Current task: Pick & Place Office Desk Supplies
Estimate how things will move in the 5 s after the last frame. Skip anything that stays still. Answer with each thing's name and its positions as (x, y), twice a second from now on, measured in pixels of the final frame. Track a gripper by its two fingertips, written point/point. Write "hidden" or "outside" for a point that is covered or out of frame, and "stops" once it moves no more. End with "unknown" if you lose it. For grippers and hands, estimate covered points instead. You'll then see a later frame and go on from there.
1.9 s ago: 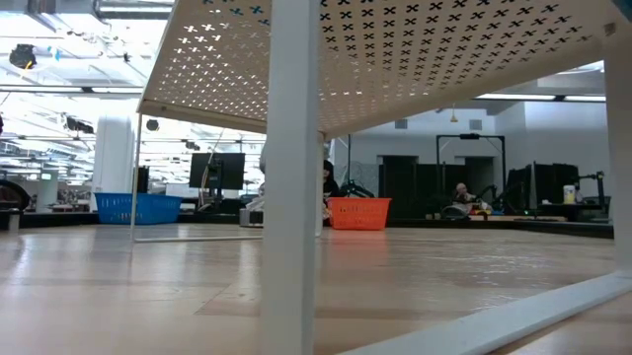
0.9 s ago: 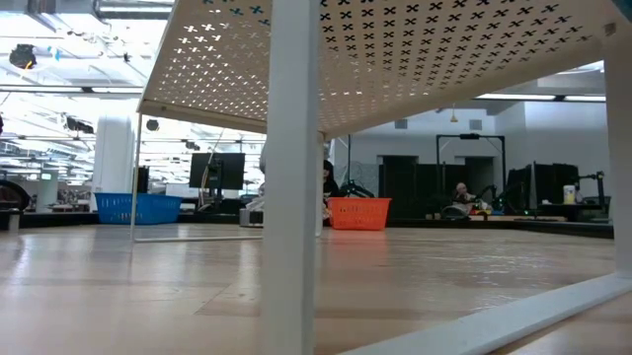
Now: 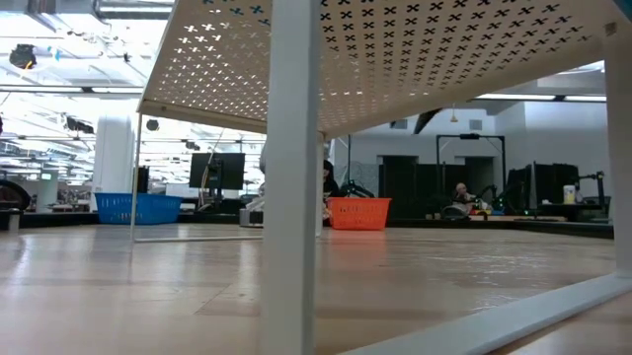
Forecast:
orange plastic basket: (358, 213) (358, 213) (358, 213) (358, 213) (358, 213) (359, 211) (365, 182) (388, 129) (377, 88) (346, 71) (322, 65)
right gripper: (391, 127)/(415, 134) (387, 139)/(409, 151) (376, 157)/(396, 170) (372, 173)/(388, 187) (374, 193)/(392, 200) (381, 201)/(391, 204) (395, 176)/(399, 178) (419, 116)/(423, 118) (405, 76)/(409, 78) (377, 60)/(381, 62) (357, 53)/(361, 55)

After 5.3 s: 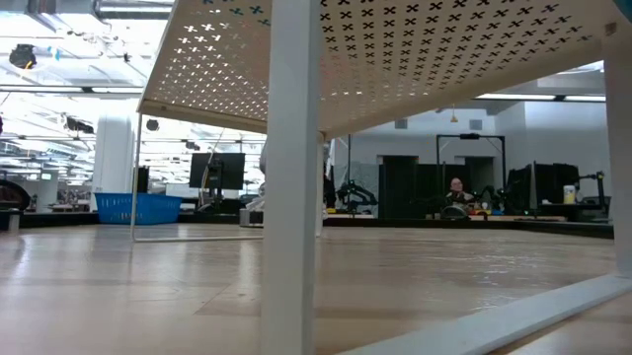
orange plastic basket: (310, 65) (312, 71) (314, 76) (316, 81) stops
right gripper: (349, 53)/(353, 55) (350, 59)/(354, 61) (352, 65)/(356, 66) (354, 69)/(358, 71) (354, 71)/(359, 73) (351, 68)/(368, 73) (356, 59)/(382, 65) (365, 49)/(393, 55) outside outside outside

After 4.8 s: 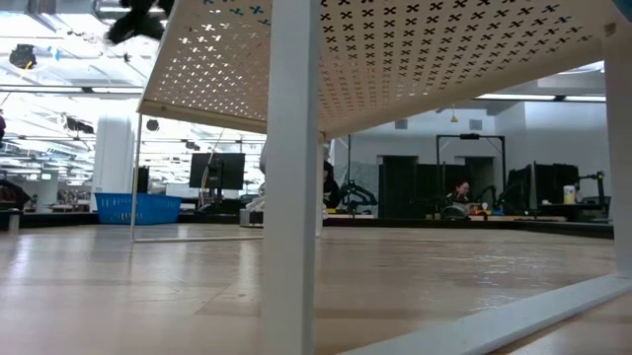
blue plastic basket: (138, 208) (138, 208) (138, 208) (138, 208) (138, 208) (139, 206) (138, 205) (133, 207) (128, 208) (130, 202) (136, 168)
left gripper: (184, 63)/(201, 65) (155, 125)/(173, 122) (159, 172)/(173, 172) (161, 192)/(172, 193) (164, 200)/(172, 201) (168, 198)/(171, 198) (167, 195)/(170, 195) (163, 202)/(166, 200) (160, 209)/(163, 207) (156, 202)/(159, 200) (155, 163)/(158, 161)

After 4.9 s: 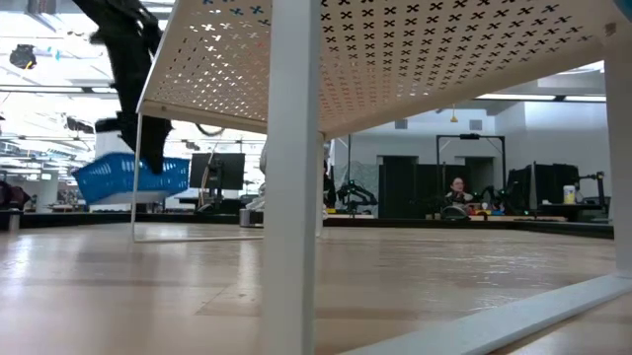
blue plastic basket: (132, 178) (149, 127) (147, 83) (136, 52) (143, 39) (164, 28) (172, 29) (179, 31) (185, 33) (186, 37) (190, 41)
left gripper: (157, 175)/(160, 173) (149, 118)/(152, 116) (127, 73)/(131, 71) (96, 43)/(100, 41) (75, 19)/(81, 17) (89, 5)/(95, 3) (95, 6)/(101, 4) (101, 7)/(107, 5) (107, 9)/(113, 7) (116, 14)/(121, 12) outside

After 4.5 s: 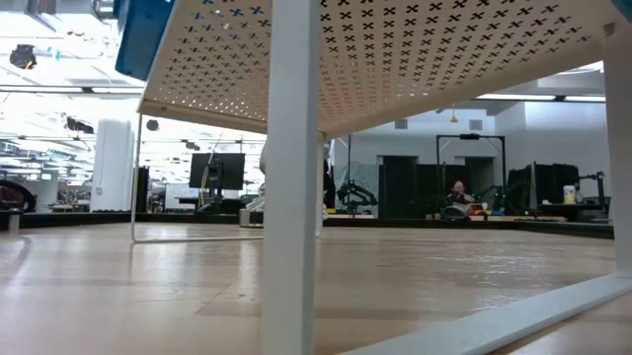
blue plastic basket: (186, 37) (190, 41) (195, 44) (199, 47) stops
left gripper: (116, 14)/(121, 12) outside outside outside outside (113, 68)/(130, 43) (113, 97)/(130, 70) (116, 123)/(141, 92) (106, 152)/(150, 126) (97, 171)/(149, 152) (96, 174)/(148, 157)

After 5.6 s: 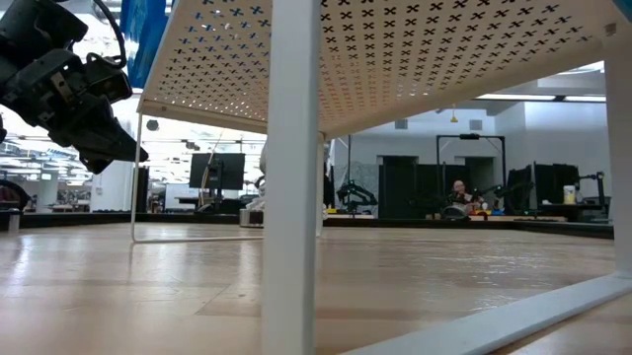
right gripper: outside outside (501, 69)/(536, 110) (500, 90)/(535, 134) (500, 95)/(536, 142) stops

